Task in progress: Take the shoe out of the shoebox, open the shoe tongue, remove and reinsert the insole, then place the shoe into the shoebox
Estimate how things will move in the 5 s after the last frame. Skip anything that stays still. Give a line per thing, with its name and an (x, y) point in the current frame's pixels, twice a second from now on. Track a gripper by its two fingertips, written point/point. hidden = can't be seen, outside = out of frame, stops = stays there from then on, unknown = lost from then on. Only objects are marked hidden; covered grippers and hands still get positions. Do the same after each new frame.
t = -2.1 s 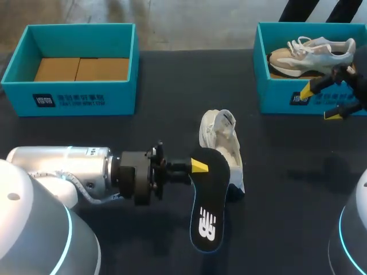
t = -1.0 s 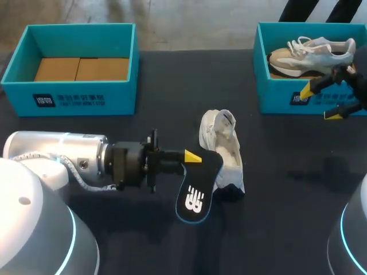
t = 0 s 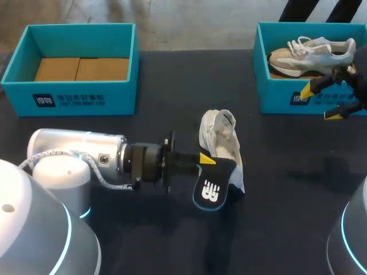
black insole with white logo: (215, 180) (218, 177) (221, 173) (224, 170) (227, 169) (227, 167) (228, 169) (225, 168) (226, 167) (227, 166) (227, 164)
robot's left gripper: (215, 164)/(215, 167) (217, 162)/(217, 164) (220, 161)/(219, 163) (223, 158)/(223, 160) (226, 157)/(226, 159) (226, 155)/(226, 157) (228, 158)/(227, 160) (225, 157)/(224, 159) stops

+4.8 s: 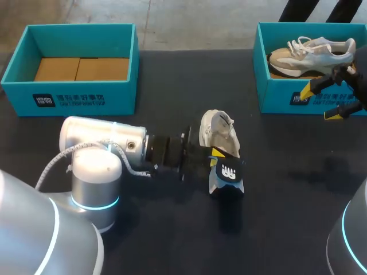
robot's left gripper: (223, 157)/(223, 159) (224, 157)/(224, 159) (223, 154)/(223, 156) (223, 151)/(223, 153) (223, 153)/(223, 155) (224, 153)/(224, 155) (225, 148)/(223, 158) (227, 148)/(224, 164) (226, 152)/(223, 165) (224, 159)/(224, 160) (223, 163)/(222, 164)

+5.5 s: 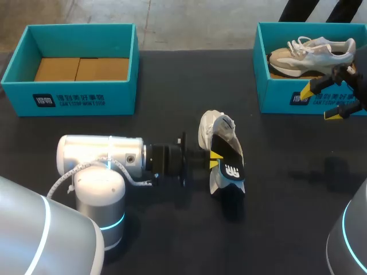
robot's left gripper: (222, 159)/(222, 161) (221, 155)/(221, 156) (221, 152)/(221, 153) (223, 150)/(221, 161) (225, 156)/(224, 164) (224, 161)/(223, 162) (222, 160)/(222, 161) (221, 151)/(220, 152) (221, 154)/(221, 155) (226, 147)/(223, 159) (227, 152)/(225, 161)

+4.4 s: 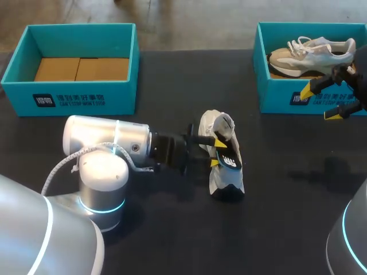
robot's left gripper: (225, 147)/(223, 159) (226, 151)/(225, 160) (225, 160)/(224, 162) (224, 156)/(224, 157) (223, 153)/(222, 154) (225, 147)/(223, 159) (223, 153)/(222, 160) (223, 159)/(222, 160) (220, 156)/(220, 157) (222, 154)/(221, 156) (219, 156)/(218, 164)

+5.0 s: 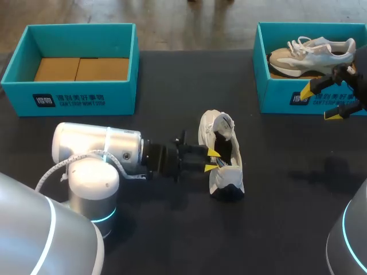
robot's left gripper: (219, 156)/(218, 164) (215, 150)/(213, 158) (206, 148)/(206, 149) (204, 145)/(204, 145) (201, 145)/(200, 145) (200, 143)/(199, 144) (201, 138)/(200, 138) (205, 144)/(205, 144) (211, 153)/(211, 153) (213, 156)/(213, 156) (217, 156)/(216, 156)

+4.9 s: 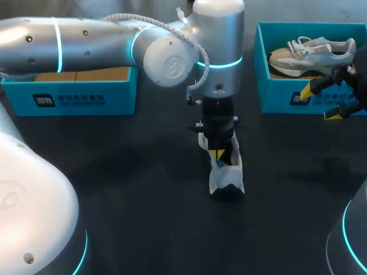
robot's left gripper: (216, 156)/(216, 156) (218, 159)/(218, 159) (217, 165)/(216, 165) (220, 172)/(220, 172) (225, 171)/(224, 171) (223, 160)/(222, 160) (225, 170)/(224, 170) (226, 173)/(225, 173) (227, 162)/(227, 162) (225, 157)/(224, 158) (231, 156)/(216, 157)

